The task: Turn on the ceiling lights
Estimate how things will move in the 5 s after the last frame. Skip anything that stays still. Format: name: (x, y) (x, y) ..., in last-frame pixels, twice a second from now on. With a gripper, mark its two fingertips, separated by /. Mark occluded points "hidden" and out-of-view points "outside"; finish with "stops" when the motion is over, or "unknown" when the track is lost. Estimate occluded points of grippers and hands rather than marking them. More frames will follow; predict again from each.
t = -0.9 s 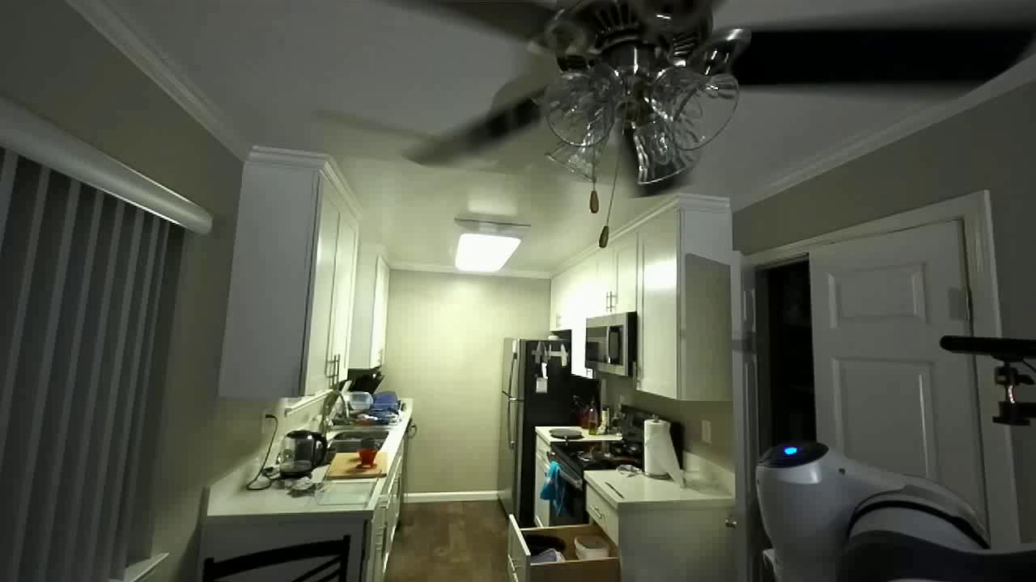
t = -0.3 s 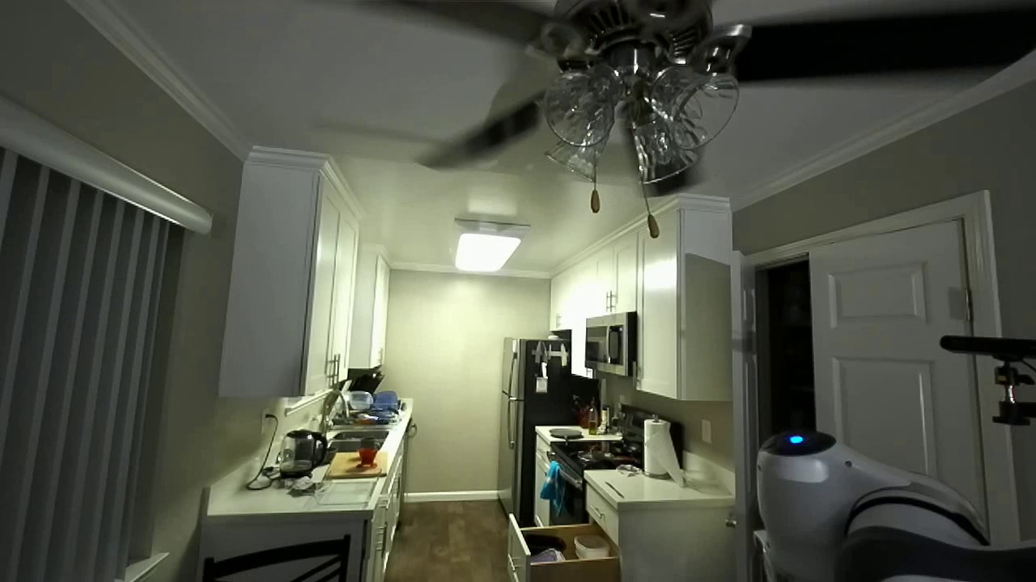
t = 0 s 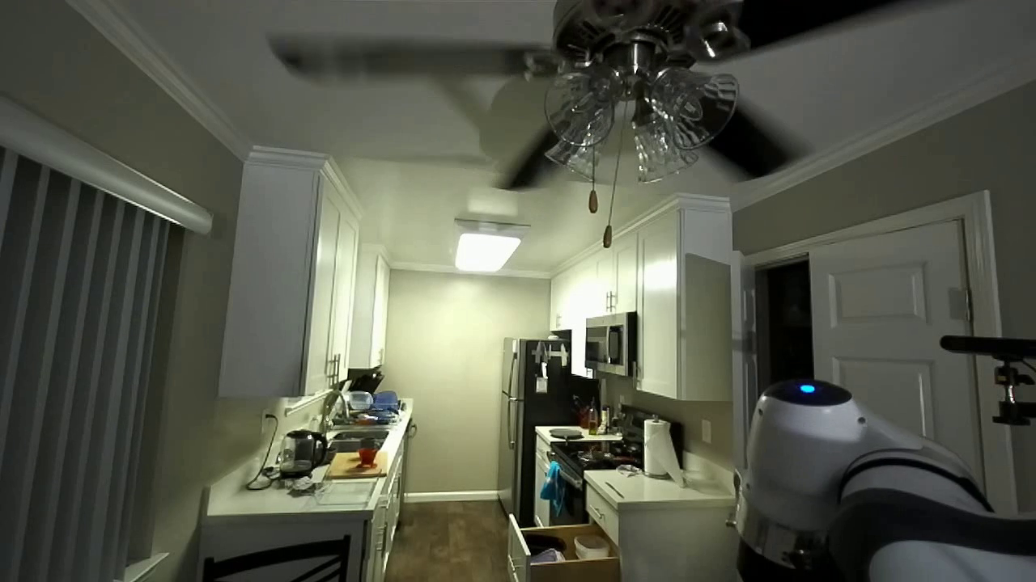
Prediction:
long pull chain with wooden knob: (615, 184) (638, 179) (618, 183) (636, 179) (641, 178) (641, 178) (619, 183) (633, 180) (617, 183) hidden hidden
gripper: outside (711, 525)/(654, 536) (688, 389)/(629, 387) (688, 349)/(628, 344) (694, 325)/(633, 319) (692, 232)/(635, 226) (673, 242)/(622, 237) (667, 244)/(616, 239) (660, 245)/(609, 244) (658, 243)/(609, 241) (648, 232)/(601, 229)

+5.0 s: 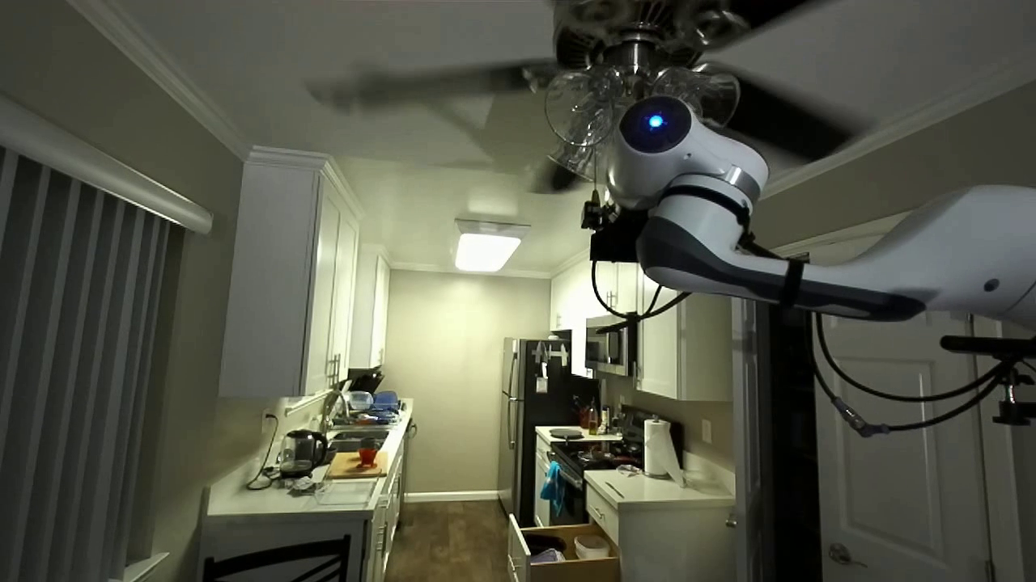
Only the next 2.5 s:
gripper: (648, 232)/(601, 229) (640, 233)/(602, 229) (631, 230)/(615, 229) (624, 229)/(621, 229) (625, 237)/(623, 236) (633, 239)/(629, 239)

